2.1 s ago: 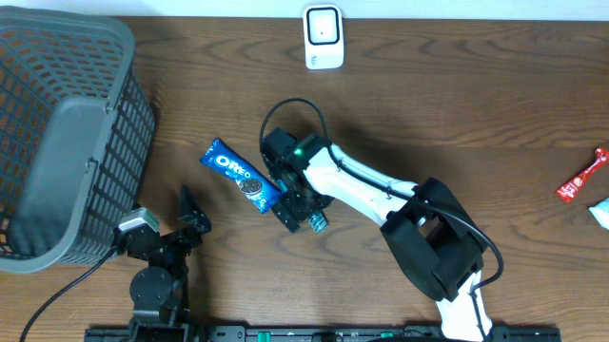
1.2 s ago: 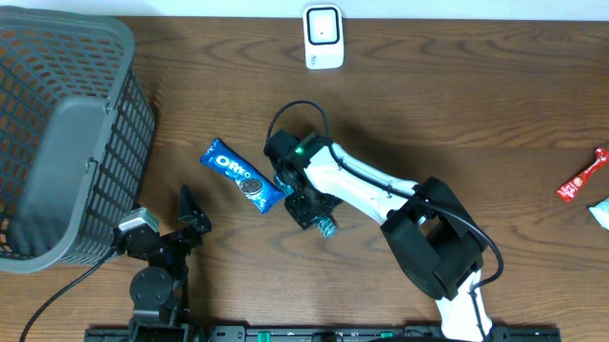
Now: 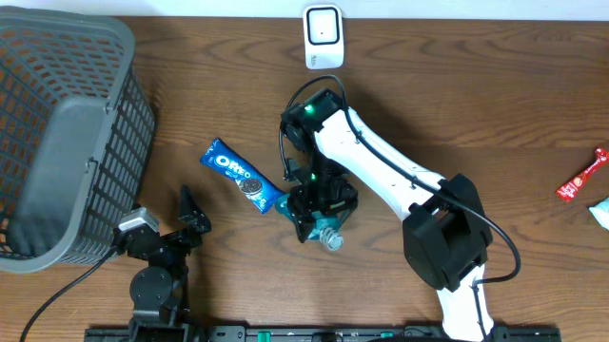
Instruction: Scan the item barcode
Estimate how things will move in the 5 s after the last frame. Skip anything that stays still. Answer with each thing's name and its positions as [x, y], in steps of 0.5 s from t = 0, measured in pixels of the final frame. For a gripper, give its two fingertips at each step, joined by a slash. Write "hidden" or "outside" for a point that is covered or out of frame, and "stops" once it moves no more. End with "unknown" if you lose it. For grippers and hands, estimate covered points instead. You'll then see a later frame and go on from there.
teal mouthwash bottle: [307, 218] [282, 201] [260, 168] [284, 144] [292, 129] [301, 114] [313, 90] [331, 52] [338, 32] [336, 29] [335, 35]
robot's right gripper: [304, 239]/[331, 230] [278, 218]/[302, 221] [257, 176]/[270, 194] [278, 149]/[289, 172] [301, 130]/[309, 154] [299, 128]/[311, 144] [303, 102]/[320, 111] [317, 62]/[340, 68] [316, 43]/[337, 49] [317, 38]/[339, 46] [319, 36]/[342, 46]

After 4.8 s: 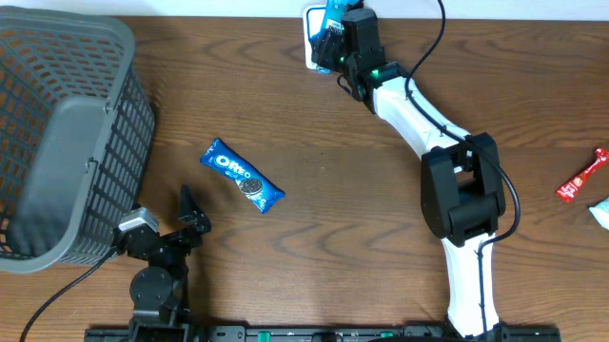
teal mouthwash bottle: [333, 28] [338, 46] [343, 64] [414, 96] [528, 137] [595, 163] stops
blue Oreo pack: [242, 176] [242, 176] [242, 176] [242, 176] [242, 176] [242, 176] [242, 176] [242, 176] [242, 176] [242, 176] [261, 172]
robot's right gripper: [317, 38]/[340, 46] [315, 43]/[338, 53] [317, 74]/[340, 83] [418, 80]/[441, 95] [558, 118]/[578, 140] [600, 163]/outside [556, 73]/[581, 113] [313, 116]/[351, 115] [230, 187]/[261, 162] [234, 183]/[252, 160] [275, 183]/[275, 183]

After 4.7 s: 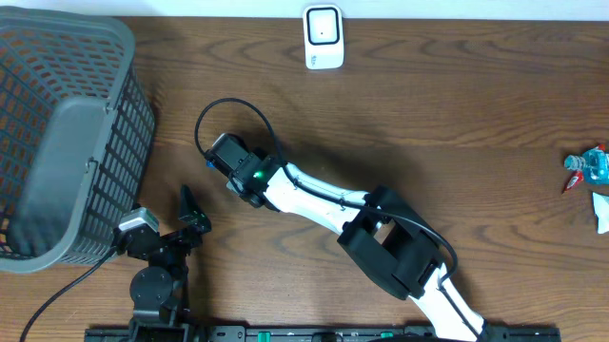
blue Oreo pack: [242, 176] [274, 170] [306, 164] [304, 161] [290, 136] [275, 111] [260, 85] [301, 31] [327, 20] [334, 15] [403, 29]
robot's right gripper: [253, 170]/[255, 167] [271, 191]/[271, 191] [295, 163]/[295, 163] [292, 158]/[292, 158] [297, 154]/[297, 154] [308, 131]/[308, 131] [261, 85]/[261, 85] [307, 25]/[307, 25] [319, 3]/[319, 3] [326, 6]/[326, 6] [412, 20]/[412, 20]

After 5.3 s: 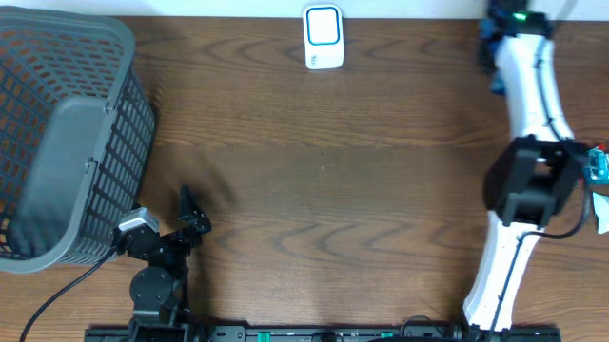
blue Oreo pack: [495, 55] [547, 130] [554, 148] stops
robot's right gripper: [517, 56]/[517, 56] [555, 132]/[555, 132] [565, 107]/outside outside outside outside [555, 173]/outside [498, 176]/[549, 191] [470, 188]/[522, 201] stops

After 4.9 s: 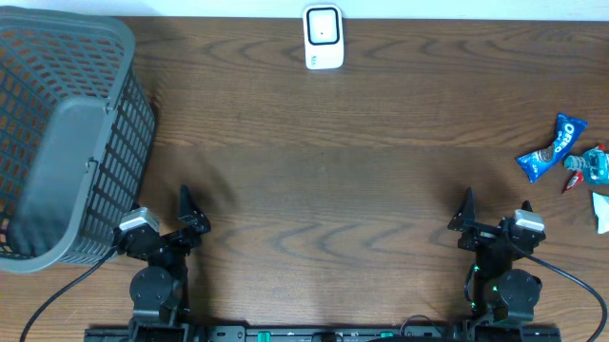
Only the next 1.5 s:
robot's left gripper: [137, 205]/[182, 188] [154, 197]/[205, 193] stops

